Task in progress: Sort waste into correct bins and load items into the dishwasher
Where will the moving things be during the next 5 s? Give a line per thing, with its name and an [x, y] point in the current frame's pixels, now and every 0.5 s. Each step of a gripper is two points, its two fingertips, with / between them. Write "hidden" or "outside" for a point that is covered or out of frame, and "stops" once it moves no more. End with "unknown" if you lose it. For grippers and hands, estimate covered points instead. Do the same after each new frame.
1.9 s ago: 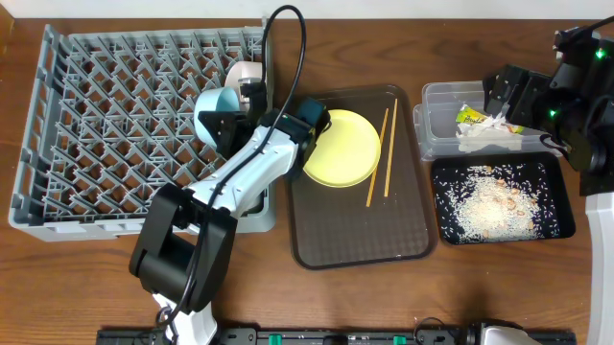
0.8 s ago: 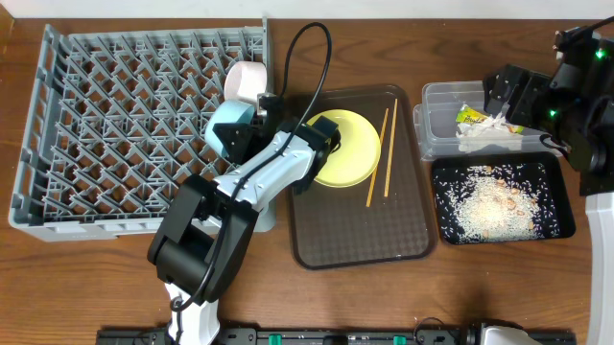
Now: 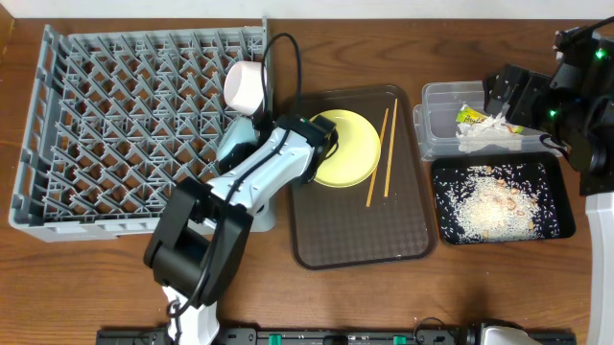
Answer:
yellow plate: [341, 148] [341, 148] [341, 148] [345, 150] [350, 152] stops
wooden chopstick: [377, 157] [377, 157] [377, 157] [381, 158] [388, 159] stops
robot's left gripper: [221, 165]/[237, 170] [266, 121]/[311, 127] [304, 157]/[330, 152] [299, 175]/[315, 167] [309, 171]/[310, 171] [314, 154]/[315, 153] [312, 155]/[313, 155] [303, 159]/[324, 151] [313, 155]/[315, 154] [299, 158]/[332, 144] [315, 152]/[316, 152]

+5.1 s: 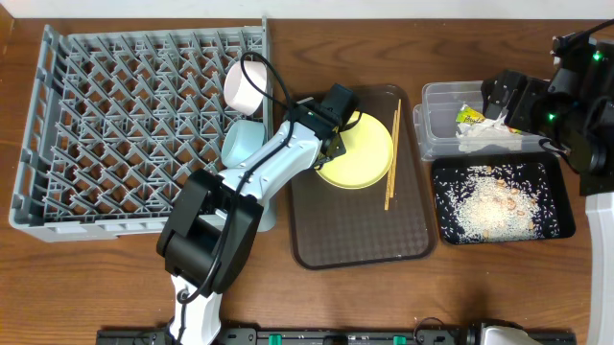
yellow plate: [354, 150] [354, 150] [354, 150] [349, 135] [353, 143] [356, 146] [356, 142] [355, 136] [342, 120] [305, 95] [209, 62]
robot's left gripper: [315, 152]/[316, 151] [308, 151]/[313, 149] [301, 158]/[316, 150] [309, 152]/[311, 152] [312, 130]/[314, 130] [303, 145]/[322, 140] [309, 156]/[322, 150] [314, 151]/[315, 150] [308, 125]/[310, 125] [253, 92]/[255, 92] [140, 57]/[142, 57]

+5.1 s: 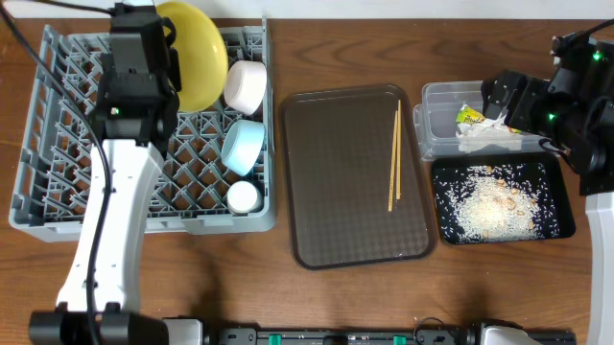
yellow plate: [190, 56] [188, 75] [187, 79] [186, 80] [178, 79] [181, 77] [186, 75] stops
robot's left gripper: [132, 53]/[135, 53] [133, 60]/[135, 61] [123, 60]/[148, 63] [139, 52]/[178, 53] [110, 71]/[141, 54] [142, 89]/[164, 73] [161, 83]/[178, 70] [176, 70]/[193, 62] [316, 113]/[343, 114] [366, 161]/[389, 167] [375, 163]/[397, 172]

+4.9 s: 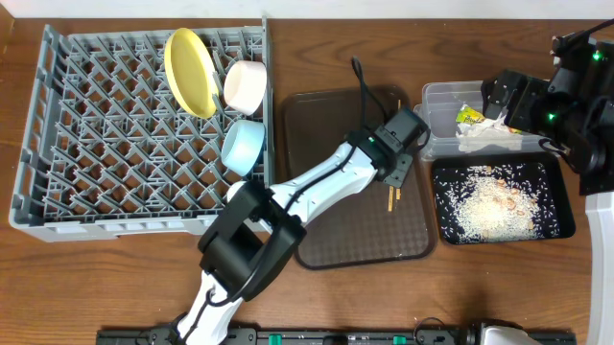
wooden chopstick: [393, 161] [392, 161] [386, 160] hidden [188, 153] [200, 165] stops
wooden chopstick: [398, 149] [400, 149] [407, 161] [405, 164] [405, 165] [405, 165] [405, 165] [405, 165] [405, 165] [387, 164] [369, 164]
robot's left gripper: [377, 161]/[399, 169] [377, 167]/[397, 176] [380, 172]/[381, 172] [309, 121]/[311, 121] [195, 149]/[197, 149] [177, 164]/[199, 164] [321, 118]/[341, 120] [382, 151]/[403, 155] [400, 163]/[416, 170] [396, 164]/[411, 172] [350, 154]/[366, 156]

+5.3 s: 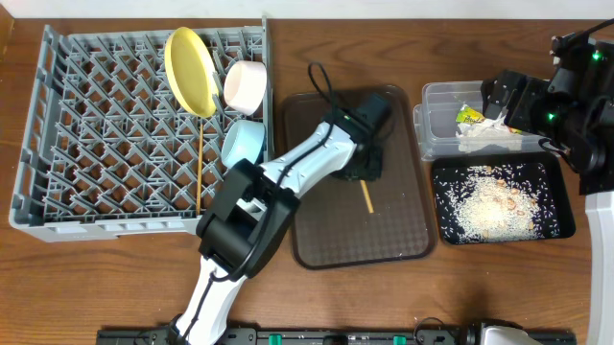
wooden chopstick: [359, 164] [283, 153] [207, 142] [193, 149] [214, 166] stops
robot's left gripper: [358, 174]/[370, 174] [338, 158]/[340, 158] [177, 143]/[179, 143] [182, 155]/[184, 155] [193, 159]/[196, 159] [150, 150]/[200, 145] stops
robot's right gripper: [485, 85]/[538, 100] [485, 85]/[538, 100] [485, 85]/[538, 100] [485, 85]/[538, 100] [485, 85]/[538, 100] [485, 85]/[538, 100] [497, 87]/[555, 100] [493, 142]/[553, 151] [461, 189]/[514, 192] [451, 196]/[502, 196] [451, 196]/[502, 196]

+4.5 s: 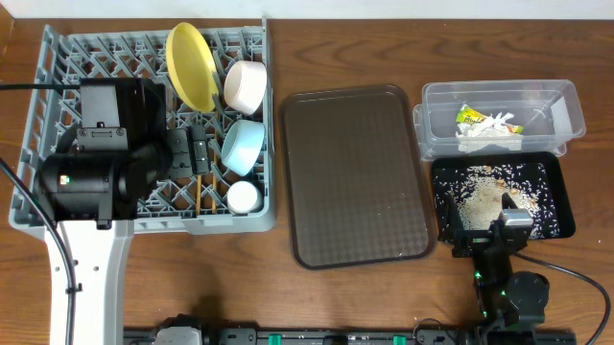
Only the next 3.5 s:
robot's left gripper: [147, 150]/[202, 144] [147, 150]/[202, 144] [142, 161]/[198, 156] [160, 192]/[209, 189] [164, 198]/[212, 194] stops

